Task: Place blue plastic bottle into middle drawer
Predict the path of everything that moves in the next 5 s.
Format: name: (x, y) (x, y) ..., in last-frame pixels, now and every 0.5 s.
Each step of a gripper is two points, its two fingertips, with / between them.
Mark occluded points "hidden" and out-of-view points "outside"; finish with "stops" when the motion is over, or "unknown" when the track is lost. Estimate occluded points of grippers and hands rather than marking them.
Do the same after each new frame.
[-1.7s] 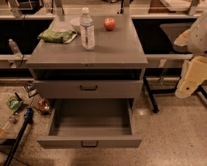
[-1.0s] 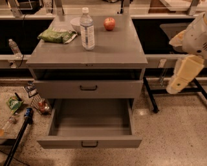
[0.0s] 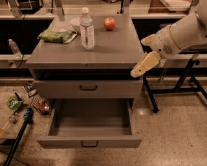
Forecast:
clear plastic water bottle: (87, 30) (87, 30) (87, 30) (87, 30) (87, 30) (87, 30) (87, 30) (87, 30) (87, 30) (87, 30) (90, 28)
robot gripper: (133, 75)/(142, 41) (123, 64)/(135, 35) (112, 53)/(128, 29) (100, 46)/(121, 26) (94, 44)/(115, 26) (91, 42)/(111, 25) (85, 37)/(105, 23) (78, 33)/(97, 21) (73, 31)/(90, 20) (75, 29)/(85, 21) (80, 27)/(87, 19)

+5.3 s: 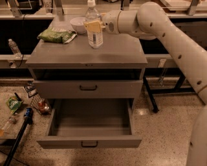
clear plastic water bottle: (94, 25) (94, 33) (94, 48) (94, 60) (94, 72) (95, 85) (92, 101) (92, 107) (92, 112) (92, 115) (91, 115)
robot gripper: (85, 25)/(92, 16) (84, 33)/(92, 23) (83, 47)/(91, 37) (84, 59)/(92, 50) (85, 71)/(92, 62) (85, 83)/(93, 75) (84, 100)/(92, 91) (84, 106)/(92, 98) (85, 112)/(92, 103) (86, 116)/(91, 107) (85, 116)/(89, 107)

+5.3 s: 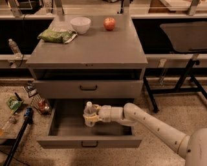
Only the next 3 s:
clear plastic water bottle: (90, 115) (89, 118) (90, 120) stops
robot gripper: (84, 117)/(88, 107) (83, 120)/(88, 111) (83, 123)/(88, 112) (86, 127)/(92, 109) (88, 131)/(95, 106) (94, 125)/(98, 110) (101, 117)/(103, 113)

